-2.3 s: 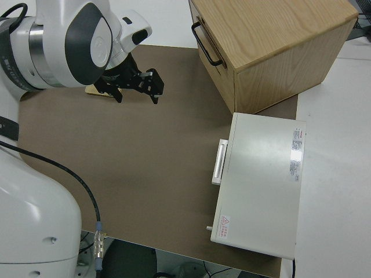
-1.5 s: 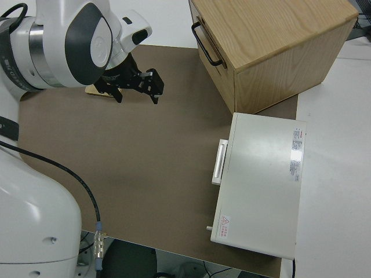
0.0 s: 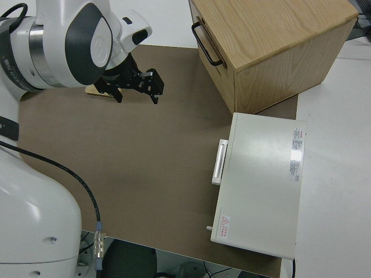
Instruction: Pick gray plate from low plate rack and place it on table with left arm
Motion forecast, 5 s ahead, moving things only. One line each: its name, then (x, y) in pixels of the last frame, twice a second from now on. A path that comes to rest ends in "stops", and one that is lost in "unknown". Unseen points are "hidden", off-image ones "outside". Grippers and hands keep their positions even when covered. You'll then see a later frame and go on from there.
gray plate: hidden hidden hidden hidden hidden hidden (9, 146) (11, 148) (15, 151) (18, 153) (18, 153)

